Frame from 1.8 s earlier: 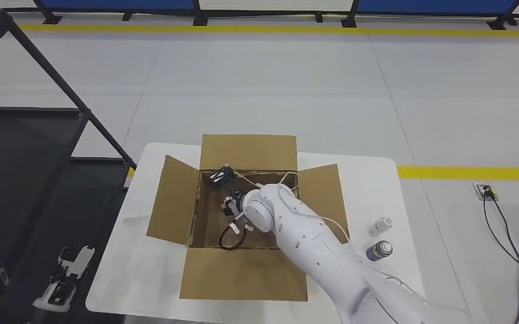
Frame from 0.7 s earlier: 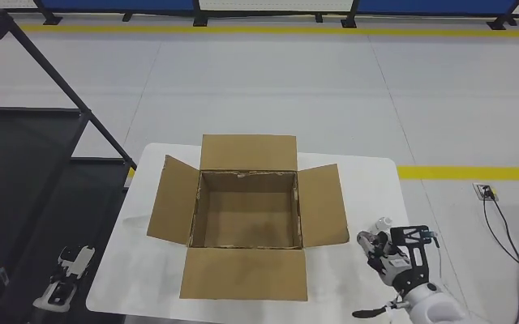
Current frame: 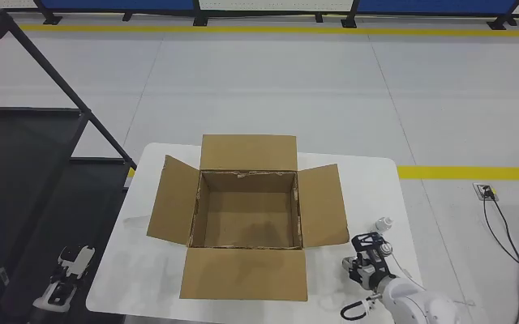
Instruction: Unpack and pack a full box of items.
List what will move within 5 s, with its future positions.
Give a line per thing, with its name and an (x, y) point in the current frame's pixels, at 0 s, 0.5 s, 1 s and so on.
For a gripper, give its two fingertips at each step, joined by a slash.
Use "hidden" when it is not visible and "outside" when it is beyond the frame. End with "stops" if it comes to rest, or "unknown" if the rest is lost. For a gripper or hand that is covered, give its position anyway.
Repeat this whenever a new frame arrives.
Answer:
small wire spool: (349, 262) (347, 260) hidden hidden hidden hidden (349, 261) (352, 260) (366, 243) (383, 221) hidden
robot's right gripper: (346, 261)/(354, 259) (339, 259)/(358, 255) (327, 248)/(345, 243) (313, 242)/(314, 242) (297, 244)/(297, 244) (308, 243)/(311, 242) (331, 264)/(363, 258) (338, 261)/(364, 259) (353, 246)/(361, 246) (338, 196)/(350, 192) (230, 188)/(237, 181)

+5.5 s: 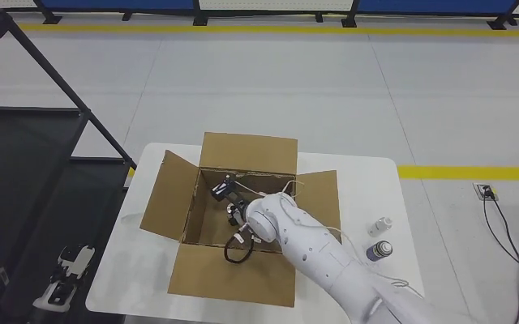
dark blue spray can: (379, 251) (379, 251) (379, 251) (378, 250) (378, 247) (377, 243) (351, 228) (292, 201) (255, 196) (258, 199) (263, 199)
robot's right gripper: (230, 214)/(236, 209) (219, 223)/(248, 199) (210, 210)/(243, 184) (332, 219)/(389, 215) (358, 252)/(404, 259) (363, 244)/(394, 249) (381, 220)/(395, 220) (266, 199)/(279, 191) (251, 190)/(262, 185) (247, 198)/(267, 189) (247, 192)/(288, 176)

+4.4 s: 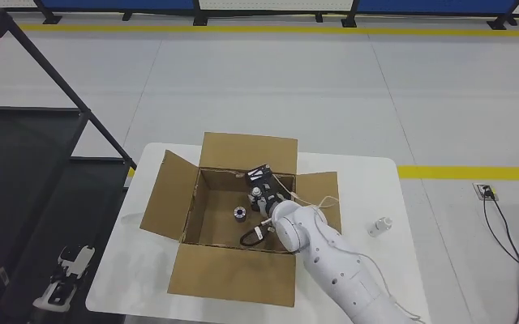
small white bottle: (380, 226) hidden hidden hidden (368, 225) (304, 218) (253, 213) (256, 216) (258, 220) stops
robot's left gripper: (81, 247)/(90, 249) (81, 247)/(90, 249) (81, 247)/(90, 249) (81, 247)/(90, 249) (81, 247)/(90, 249) (81, 247)/(90, 249) (81, 247)/(90, 249) (81, 247)/(90, 249) (81, 247)/(90, 249) (85, 234)/(102, 232) (139, 214)/(164, 219)
robot's right gripper: (250, 196)/(262, 190) (243, 196)/(279, 181) (360, 200)/(418, 211) (364, 222)/(406, 232) (378, 213)/(387, 215) (309, 181)/(321, 177) (245, 212)/(252, 206) (252, 217)/(259, 211) (247, 222)/(265, 209) (250, 219)/(292, 191) (320, 219)/(357, 210)

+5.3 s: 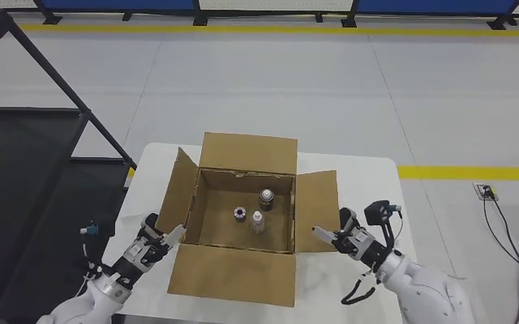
cardboard box: (243, 215) (240, 217) (240, 217) (240, 217) (240, 217) (240, 217) (240, 217) (240, 216) (240, 211) (241, 201) (241, 207)
robot's left gripper: (158, 217)/(185, 228) (187, 220)/(219, 233) (197, 223)/(230, 234) (196, 222)/(228, 232) (129, 229)/(149, 234) (152, 273)/(162, 280) (176, 283)/(178, 293) (177, 271)/(178, 274) (174, 256)/(166, 255) (175, 234)/(168, 234) (183, 223)/(189, 219)
robot's right gripper: (313, 230)/(341, 213) (276, 241)/(286, 204) (251, 229)/(273, 202) (248, 229)/(272, 200) (256, 220)/(281, 187) (284, 170)/(312, 158) (286, 153)/(314, 154) (278, 154)/(300, 157) (277, 155)/(297, 156) (277, 154)/(293, 151) (273, 153)/(287, 144)

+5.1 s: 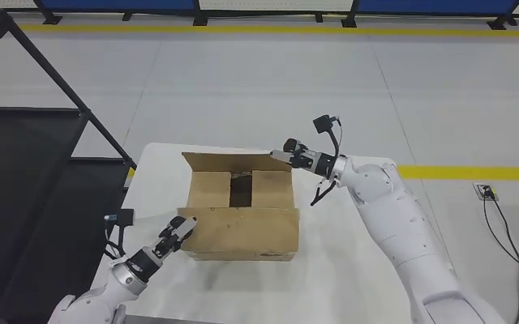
clear tape strip: (149, 219) (149, 219) (149, 219) (149, 219) (149, 219) (149, 219) (149, 219) (149, 219) (148, 219) (143, 211) (130, 206)
robot's left gripper: (186, 222)/(195, 219) (191, 217)/(207, 216) (191, 214)/(211, 214) (192, 215)/(214, 213) (193, 214)/(216, 212) (139, 211)/(155, 202) (135, 221)/(148, 205) (157, 238)/(160, 210) (165, 222)/(155, 191) (153, 208)/(140, 180) (141, 201)/(126, 177)
robot's right gripper: (272, 154)/(286, 145) (269, 170)/(281, 166) (259, 170)/(280, 174) (259, 177)/(279, 187) (260, 190)/(276, 199) (261, 196)/(275, 202) stops

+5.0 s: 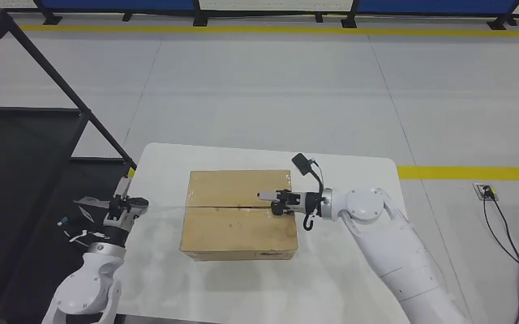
clear tape strip: (130, 206) (130, 197) (135, 188) (155, 181) (175, 179) (187, 187) (195, 189) (201, 188) (206, 188) (213, 191) (223, 199)
robot's left gripper: (141, 201)/(126, 177) (139, 192)/(131, 171) (148, 191)/(152, 176) (173, 187)/(192, 175) (186, 186)/(214, 177) (200, 186)/(234, 181) (217, 188)/(255, 186) (217, 188)/(255, 186) (217, 188)/(255, 186) (233, 185)/(281, 197) (251, 189)/(298, 208)
robot's right gripper: (259, 194)/(275, 206) (257, 196)/(273, 206) (259, 197)/(274, 206) (274, 219)/(277, 218) (290, 222)/(290, 219) (293, 220)/(293, 219) (297, 221)/(296, 220) (301, 221)/(300, 221) (302, 219)/(301, 221) (310, 219)/(307, 221) (316, 221)/(311, 222)

